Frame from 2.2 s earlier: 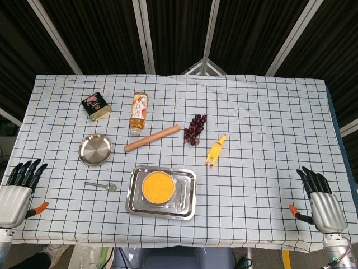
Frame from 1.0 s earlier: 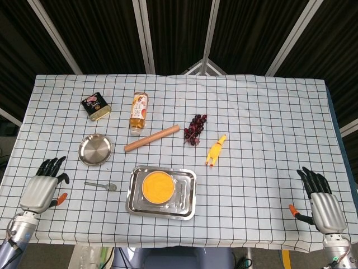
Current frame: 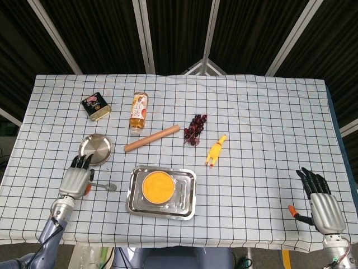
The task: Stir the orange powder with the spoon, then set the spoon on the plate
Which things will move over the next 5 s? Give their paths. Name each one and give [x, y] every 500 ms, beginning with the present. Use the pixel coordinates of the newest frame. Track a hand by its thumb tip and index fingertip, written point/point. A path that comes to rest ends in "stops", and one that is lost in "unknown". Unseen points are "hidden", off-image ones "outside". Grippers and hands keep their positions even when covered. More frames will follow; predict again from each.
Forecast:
small metal spoon: [101, 186] [101, 186] [101, 186] [101, 187] [102, 188] [106, 184] [114, 178] [136, 178] [147, 179] stops
left robot hand: [90, 186]/[91, 180] [93, 186]/[94, 181] [93, 186]/[94, 182] [93, 186]/[94, 182] [94, 186]/[95, 183] [98, 182]/[99, 180] [104, 175]/[106, 172] [127, 175]/[129, 172] [140, 178]/[144, 174] [137, 178]/[142, 166] [124, 177]/[130, 150]

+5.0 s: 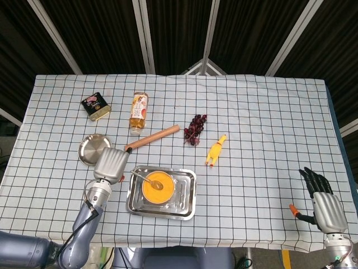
small metal spoon: [148, 180] [148, 180] [148, 180] [148, 180] [148, 180] [148, 180] [148, 180] [149, 178] [147, 176] [147, 173] hidden
left robot hand: [124, 177]/[130, 150] [128, 177]/[132, 165] [134, 177]/[137, 170] [135, 175]/[138, 171] [136, 176]/[139, 172] [137, 176]/[139, 173] [138, 176]/[140, 172] [139, 173]/[141, 170] [139, 169]/[145, 168] [141, 164]/[151, 164] [143, 163]/[155, 163]

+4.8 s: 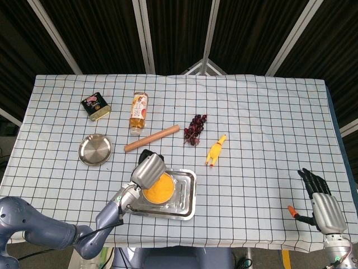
left robot hand: [144, 163]/[155, 163] [143, 163]/[156, 163] [147, 169]/[159, 169] [152, 173]/[164, 174] [150, 173]/[162, 174] [141, 165]/[153, 165] [142, 166]/[154, 166] [150, 173]/[162, 174] [154, 177]/[166, 178] [152, 178]/[165, 180] [152, 181]/[164, 183]

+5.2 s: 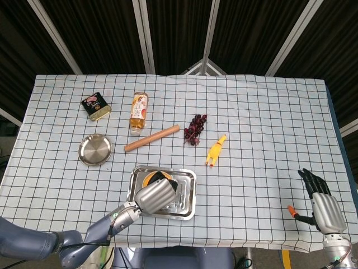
left robot hand: [153, 183]/[165, 186] [148, 180]/[159, 182] [141, 175]/[152, 177] [142, 175]/[154, 176] [147, 176]/[159, 177] [141, 172]/[153, 173] [135, 169]/[147, 170] [136, 170]/[149, 171] [145, 175]/[157, 177] [150, 174]/[162, 175] [148, 172]/[160, 173]

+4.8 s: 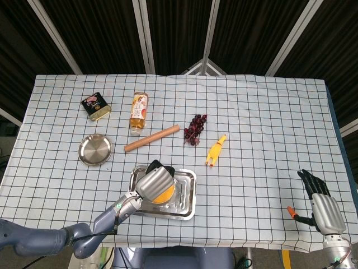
small metal spoon: hidden hidden hidden hidden hidden [139, 167] [106, 146] [85, 142] [89, 146] [91, 151] [91, 154]
left robot hand: [150, 173]/[162, 173] [145, 172]/[158, 173] [141, 171]/[154, 171] [139, 170]/[152, 171] [137, 171]/[150, 172] [126, 159]/[138, 159] [92, 140]/[102, 137] [73, 138]/[81, 134] [77, 143]/[84, 138] [75, 148]/[83, 139] [70, 149]/[79, 136]

